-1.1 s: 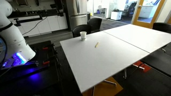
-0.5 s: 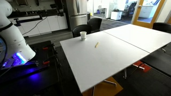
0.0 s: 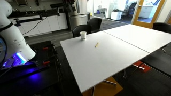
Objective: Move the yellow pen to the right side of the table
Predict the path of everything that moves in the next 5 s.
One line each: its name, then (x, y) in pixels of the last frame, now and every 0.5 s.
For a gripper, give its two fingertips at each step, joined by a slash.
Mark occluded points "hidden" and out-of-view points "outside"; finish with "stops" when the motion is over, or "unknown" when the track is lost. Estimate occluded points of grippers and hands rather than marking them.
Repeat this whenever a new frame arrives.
gripper: (75, 11)/(71, 12) (86, 13)/(79, 15) (91, 21)/(84, 22) (92, 23)/(84, 24) (93, 24)/(86, 25) (97, 29)/(89, 30) (98, 35)/(90, 35) (99, 39)/(92, 38) (101, 41)/(94, 40) (100, 42)/(93, 41) (99, 44)/(92, 43)

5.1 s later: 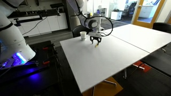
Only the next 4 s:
yellow pen: (97, 45) (99, 42) (100, 39) (102, 37) (109, 37) (111, 42) (111, 47) (110, 54) (109, 53)
gripper: (98, 44)/(93, 44) (97, 44)/(95, 44) (97, 43)/(96, 43) (103, 37)/(102, 37) (110, 37)/(109, 36) (112, 42)/(111, 42) (111, 48)/(111, 47) (112, 50)/(110, 48) (114, 47)/(109, 43)

